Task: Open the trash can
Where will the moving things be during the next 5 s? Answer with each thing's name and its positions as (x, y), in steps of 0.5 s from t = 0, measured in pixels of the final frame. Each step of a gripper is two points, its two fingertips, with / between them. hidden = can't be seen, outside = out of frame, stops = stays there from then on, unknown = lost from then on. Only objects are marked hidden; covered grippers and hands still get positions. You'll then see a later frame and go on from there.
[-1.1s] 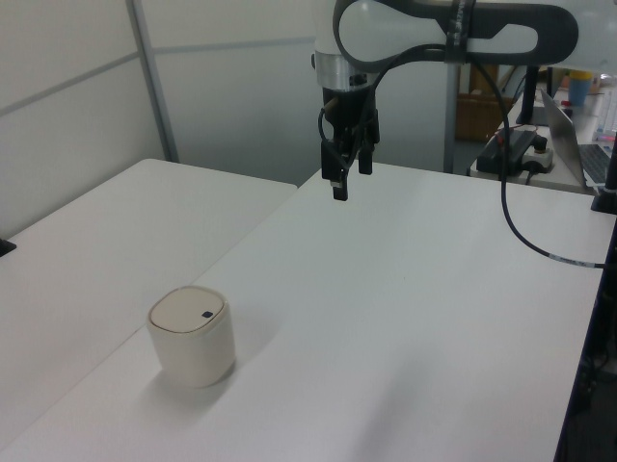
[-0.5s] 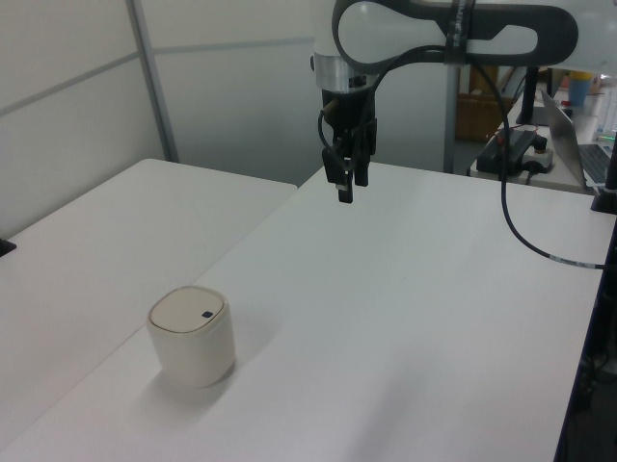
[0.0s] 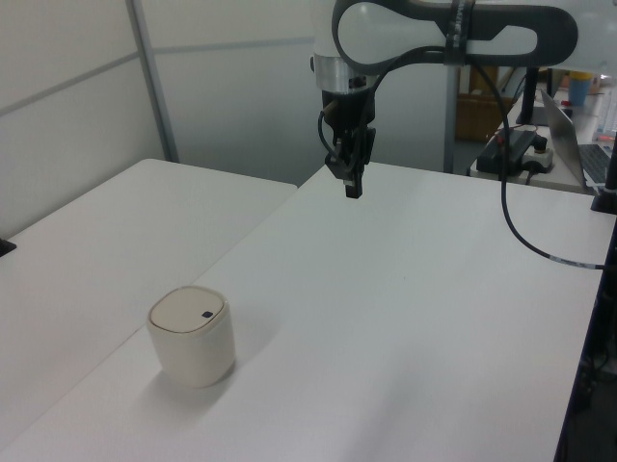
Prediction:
cream trash can lid: (187, 309) (187, 309) (187, 309) (187, 309) (187, 309) (187, 309) (187, 310) (183, 305) (171, 290) (161, 279) (161, 279)
gripper: (356, 195)/(353, 198) (344, 207)/(344, 208) (294, 241)/(294, 241) (242, 276)/(242, 276) (205, 293)/(204, 294) (195, 313)/(194, 313) (195, 315)/(195, 315) (194, 312)/(193, 312) (212, 261)/(212, 262) (285, 214)/(285, 214) (332, 204)/(331, 206)

